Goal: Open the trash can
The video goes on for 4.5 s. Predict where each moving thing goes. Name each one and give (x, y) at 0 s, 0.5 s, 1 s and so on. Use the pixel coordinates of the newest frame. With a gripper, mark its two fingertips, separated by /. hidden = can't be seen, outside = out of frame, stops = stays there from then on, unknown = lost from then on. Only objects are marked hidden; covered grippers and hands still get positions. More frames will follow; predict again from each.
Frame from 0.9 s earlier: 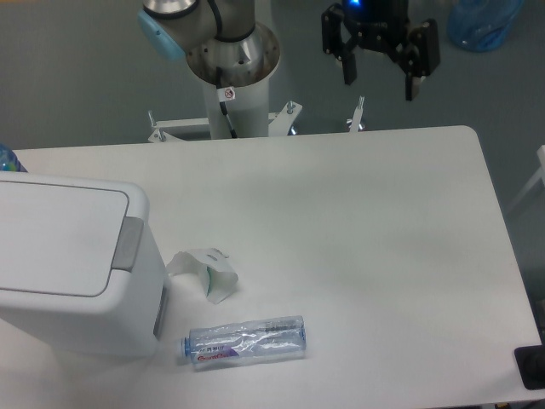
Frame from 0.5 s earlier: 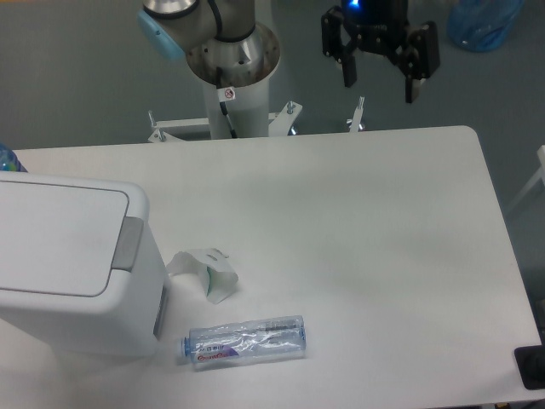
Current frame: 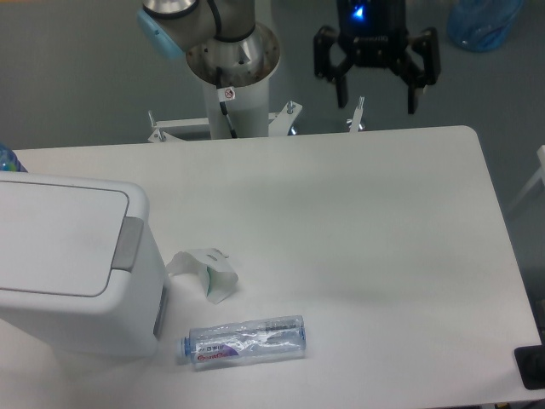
gripper: (413, 107)/(350, 101) (367, 158)/(298, 167) (264, 211)/(196, 211) (213, 237)/(146, 233) (201, 246)/(134, 243) (196, 247)/(130, 244) (197, 248)/(131, 244) (198, 248)/(132, 245) (199, 250)/(132, 246) (199, 252)/(134, 249)

